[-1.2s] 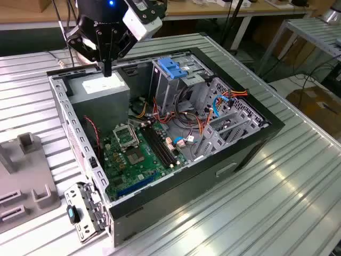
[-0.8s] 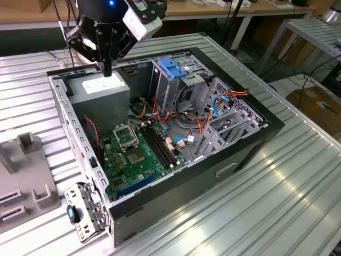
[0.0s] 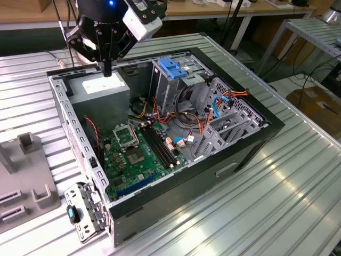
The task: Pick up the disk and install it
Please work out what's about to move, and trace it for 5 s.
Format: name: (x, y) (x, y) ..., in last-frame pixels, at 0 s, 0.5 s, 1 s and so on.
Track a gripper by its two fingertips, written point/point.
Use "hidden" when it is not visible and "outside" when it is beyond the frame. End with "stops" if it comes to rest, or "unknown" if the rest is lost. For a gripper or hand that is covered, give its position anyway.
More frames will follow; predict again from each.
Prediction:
gripper: (109, 76)/(108, 76) (107, 77)/(107, 77) (104, 77)/(103, 78) (101, 78)/(101, 78) (100, 78)/(99, 78) (99, 78)/(99, 78) (99, 78)/(99, 79) (97, 79)/(97, 79) (95, 79)/(95, 79) (93, 80)/(92, 80) (90, 81)/(89, 81)

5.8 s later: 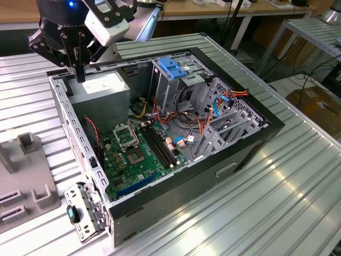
gripper: (83, 82)/(83, 82) (80, 83)/(80, 83) (74, 84)/(73, 84) (67, 86)/(67, 86) (60, 87)/(60, 87) (56, 88)/(56, 88) (54, 89)/(54, 89) (54, 89)/(54, 89) (54, 89)/(53, 89) (52, 89)/(52, 89) (46, 91)/(46, 91)

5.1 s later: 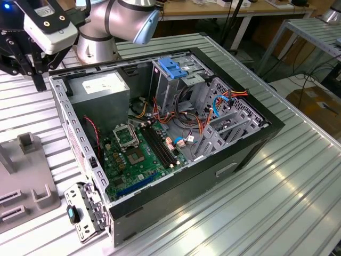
gripper: (45, 91)/(45, 91) (39, 92)/(39, 92) (31, 94)/(31, 94) (30, 94)/(29, 94) (29, 94)/(28, 95) (22, 96)/(22, 96) (15, 98)/(15, 98) (7, 100)/(7, 100) outside outside outside

